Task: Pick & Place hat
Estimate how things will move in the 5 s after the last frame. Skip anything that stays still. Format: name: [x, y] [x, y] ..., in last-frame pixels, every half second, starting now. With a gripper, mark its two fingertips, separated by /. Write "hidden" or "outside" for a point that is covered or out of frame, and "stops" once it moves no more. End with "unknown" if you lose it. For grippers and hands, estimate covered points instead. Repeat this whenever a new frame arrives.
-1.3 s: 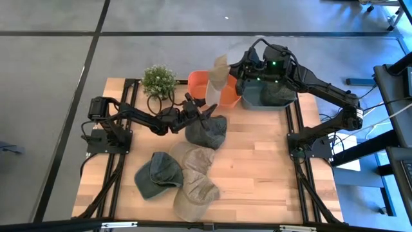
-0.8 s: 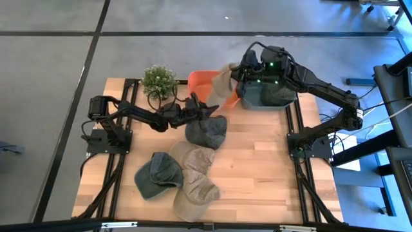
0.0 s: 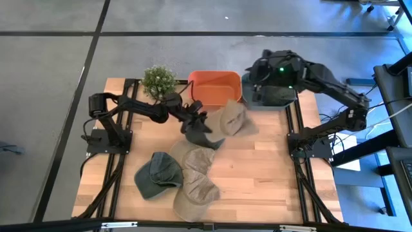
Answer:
tan baseball cap: [229, 121] [225, 130] [220, 139] [216, 148] [215, 149] [215, 148] [215, 148] [215, 148] [215, 147] [214, 146] [215, 137]
robot's left gripper: [211, 132]/[211, 132] [195, 142]/[195, 142] [196, 142]/[196, 142] [196, 147]/[195, 147] [195, 148]/[195, 148] [195, 147]/[194, 147] [195, 147]/[194, 147] [195, 147]/[194, 147] [195, 146]/[195, 146] [195, 146]/[195, 146] [196, 137]/[195, 137]
robot's right gripper: [243, 81]/[246, 70] [249, 121]/[246, 110] [244, 133]/[241, 124] [241, 145]/[239, 136] [237, 155]/[235, 146] [239, 151]/[238, 141] [240, 152]/[240, 142] [236, 156]/[235, 146] [232, 156]/[231, 147] [230, 150]/[230, 149] [235, 143]/[235, 142]

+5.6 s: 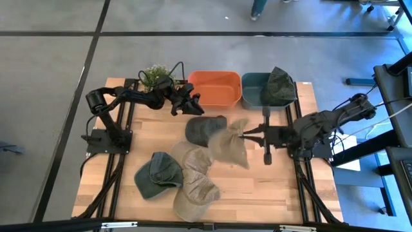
tan baseball cap: [229, 144] [230, 99] [229, 99] [227, 79] [226, 79] [226, 82] [227, 88] stops
robot's left gripper: [204, 113]/[201, 114] [202, 120]/[199, 122] [187, 125]/[183, 128] [189, 132]/[186, 135] [191, 131]/[188, 134] stops
robot's right gripper: [240, 135]/[240, 134] [239, 99]/[240, 98] [234, 81]/[234, 81] [231, 72]/[231, 71] [234, 75]/[234, 74] [234, 79]/[234, 78] [233, 86]/[233, 85] [238, 76]/[239, 75] [238, 78]/[238, 76] [238, 78]/[238, 75] [232, 91]/[232, 87]

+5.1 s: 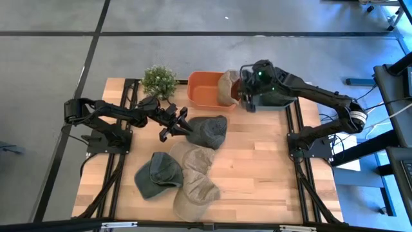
dark gray baseball cap: [207, 131] [207, 131] [207, 131] [207, 131] [207, 131] [203, 130] [210, 128] [223, 125] [236, 113] [252, 94] [265, 90]
robot's right gripper: [231, 98]/[231, 94] [228, 128]/[228, 125] [228, 130]/[228, 127] [226, 133]/[226, 129] [223, 139]/[223, 130] [219, 139]/[219, 133] [219, 138]/[219, 136] [228, 127]/[228, 124] [238, 109]/[238, 106] [265, 76]/[266, 73] [271, 79]/[271, 76]

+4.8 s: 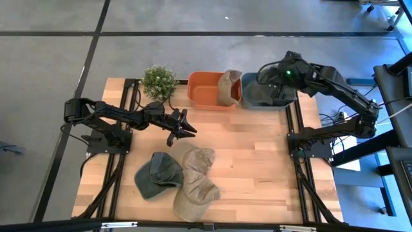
dark gray baseball cap: [264, 90] [266, 91] [268, 90] [271, 90] [272, 89] [274, 88] stops
robot's left gripper: [197, 132]/[195, 136] [197, 132]/[195, 136] [197, 132]/[195, 136] [197, 132]/[195, 136] [197, 135]/[195, 139] [196, 137]/[195, 141] [196, 137]/[195, 141] [196, 137]/[195, 141] [196, 146]/[194, 150] [194, 147]/[193, 151] [199, 148]/[199, 151]
robot's right gripper: [272, 74]/[273, 72] [271, 75]/[271, 73] [265, 74]/[264, 72] [274, 75]/[274, 73] [277, 79]/[276, 76] [277, 80]/[277, 77] [281, 79]/[281, 71] [285, 71]/[287, 61] [257, 103]/[259, 93] [237, 131]/[238, 121] [234, 140]/[235, 130]

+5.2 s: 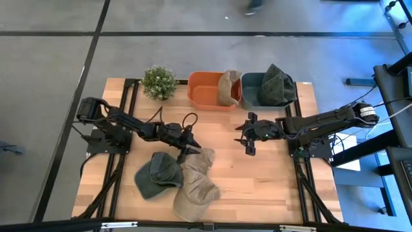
tan baseball cap: [193, 159] [193, 157] [194, 156] [194, 156] [193, 157] [197, 152] [204, 141] [207, 136] [205, 138] stops
tan baseball cap: [196, 195] [196, 194] [196, 194] [196, 193] [196, 193] [199, 189] [204, 179] [207, 174] [208, 175] stops
robot's left gripper: [201, 148]/[200, 153] [196, 147]/[196, 154] [199, 146]/[199, 146] [198, 148]/[198, 151] [198, 147]/[198, 151] [203, 147]/[202, 147] [211, 133]/[211, 133] [209, 127]/[209, 127] [209, 129]/[209, 129] stops
robot's right gripper: [234, 140]/[235, 130] [234, 140]/[235, 130] [232, 149]/[231, 139] [232, 149]/[231, 139] [232, 148]/[231, 138] [228, 149]/[227, 139] [225, 151]/[223, 140] [222, 149]/[222, 139] [221, 146]/[221, 137] [220, 147]/[221, 140] [219, 147]/[219, 140]

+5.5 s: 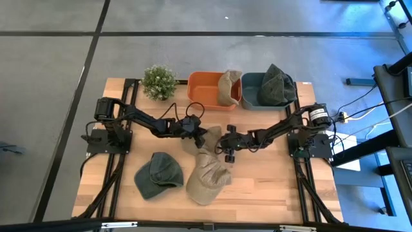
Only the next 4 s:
tan baseball cap: [203, 141] [205, 140] [208, 139] [214, 134] [221, 113] [216, 91] [212, 90] [213, 88] [213, 91]
robot's left gripper: [207, 131]/[207, 131] [207, 131]/[207, 131] [209, 129]/[209, 131] [202, 121]/[203, 126] [199, 124]/[201, 129] stops
robot's right gripper: [219, 149]/[220, 144] [220, 147]/[220, 146] [224, 139]/[224, 137] [221, 130]/[221, 127] [218, 97]/[219, 94] [219, 75]/[219, 73] [219, 74]/[220, 72] [219, 73]/[220, 71] [218, 84]/[219, 82]

